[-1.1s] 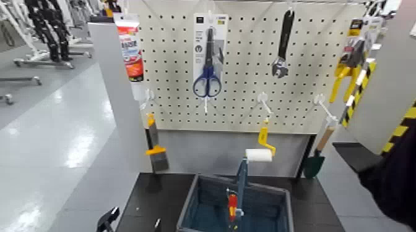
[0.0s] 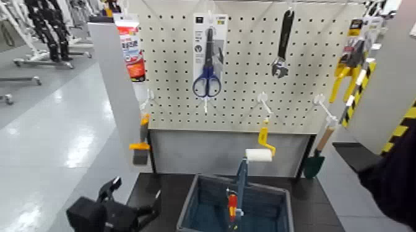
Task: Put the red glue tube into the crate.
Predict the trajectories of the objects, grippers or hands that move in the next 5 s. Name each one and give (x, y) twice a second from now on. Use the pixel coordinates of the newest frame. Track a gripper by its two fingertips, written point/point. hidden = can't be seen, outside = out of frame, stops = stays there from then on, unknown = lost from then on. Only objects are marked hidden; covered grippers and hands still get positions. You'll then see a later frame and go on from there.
red glue tube: (133, 56) (134, 55) (133, 56) (132, 56) (132, 56) (132, 56) (133, 55) (134, 51) (146, 46) (177, 47) (203, 71)
robot's left gripper: (121, 181)/(160, 195) (122, 138)/(158, 150) (114, 107)/(146, 116) (110, 72)/(139, 83) (115, 52)/(138, 65) (128, 53)/(143, 62) (141, 55)/(144, 57) (139, 52)/(141, 53) (148, 31)/(150, 33) (180, 34)/(182, 35) (213, 72)/(214, 73)

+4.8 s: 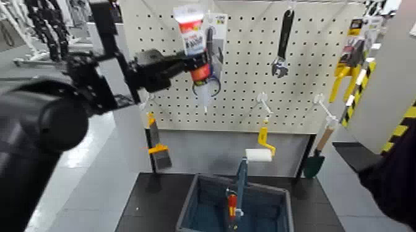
red glue tube: (196, 54) (214, 95) (222, 128) (217, 157) (212, 176) (207, 190) (204, 215) (203, 215) (202, 205) stops
robot's left gripper: (204, 56)/(205, 57) (221, 94)/(222, 95) (228, 127)/(229, 127) (224, 156)/(225, 157) (217, 176)/(218, 177) (212, 186)/(213, 187) (203, 185)/(212, 193) (193, 177)/(207, 191) (164, 164)/(190, 184) (134, 188)/(171, 206) (114, 208)/(160, 217)

